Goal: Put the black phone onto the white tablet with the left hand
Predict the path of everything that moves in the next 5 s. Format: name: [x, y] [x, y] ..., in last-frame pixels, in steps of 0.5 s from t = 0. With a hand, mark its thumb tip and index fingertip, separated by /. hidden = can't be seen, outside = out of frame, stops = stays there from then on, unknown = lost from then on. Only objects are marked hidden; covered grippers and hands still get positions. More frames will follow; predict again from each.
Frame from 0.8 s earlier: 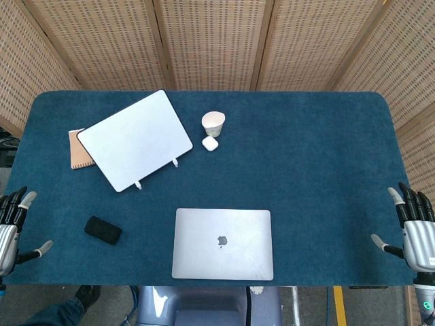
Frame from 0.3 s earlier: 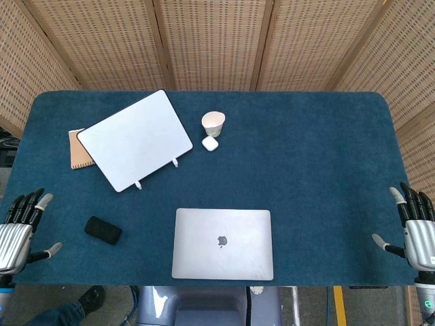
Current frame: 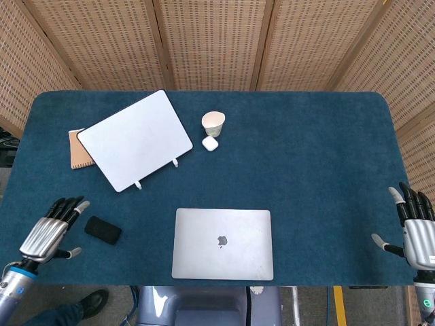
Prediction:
black phone: [103, 230] [103, 230] [102, 231] [102, 227] [112, 210] [124, 176] [131, 152] [135, 146] stops
left robot hand: [80, 249]/[89, 202] [93, 249]/[104, 211] [102, 247]/[111, 220] [104, 240]/[109, 221] [112, 223]/[121, 203] [125, 188]/[141, 173] [131, 164]/[149, 153] [134, 159]/[152, 145] [136, 161]/[157, 140] [143, 166]/[169, 132] [140, 170]/[158, 131]
right robot hand: [372, 234]/[389, 187] [373, 234]/[391, 187] [374, 234]/[392, 187] [375, 234]/[394, 187] [379, 233]/[401, 185] [386, 230]/[411, 182] [388, 228]/[413, 181] [387, 227]/[412, 180] [388, 227]/[413, 180] [387, 228]/[413, 180] [385, 229]/[409, 181]

